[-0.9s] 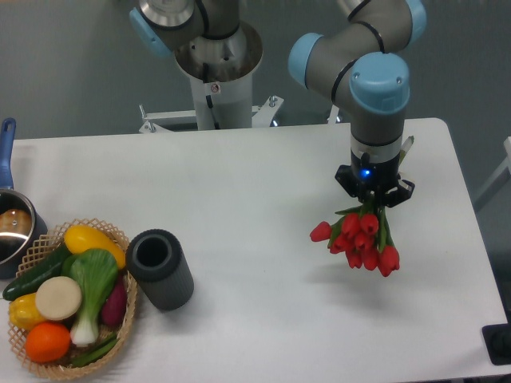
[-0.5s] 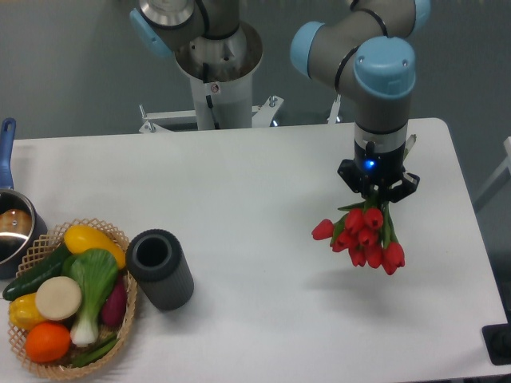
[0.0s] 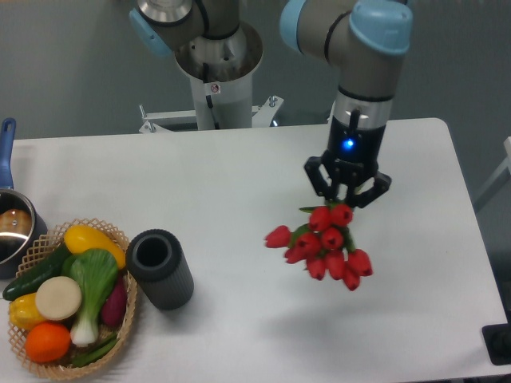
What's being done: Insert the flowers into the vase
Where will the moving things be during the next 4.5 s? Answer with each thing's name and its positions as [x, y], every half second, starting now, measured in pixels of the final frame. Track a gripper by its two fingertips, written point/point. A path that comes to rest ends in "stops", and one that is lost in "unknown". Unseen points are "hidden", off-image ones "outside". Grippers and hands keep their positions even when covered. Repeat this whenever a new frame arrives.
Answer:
red tulip bouquet: [327, 238] [253, 227] [182, 208] [149, 216] [120, 225] [118, 234] [118, 240] [120, 244] [122, 248] [124, 251]
gripper: [339, 220]/[339, 220] [259, 217]/[259, 217] [188, 204]/[188, 204] [140, 209]/[140, 209] [134, 229]/[134, 229] [130, 236]/[130, 235] [133, 241]/[130, 235] [157, 263]/[128, 224] [180, 251]/[143, 209] [262, 231]/[216, 206]

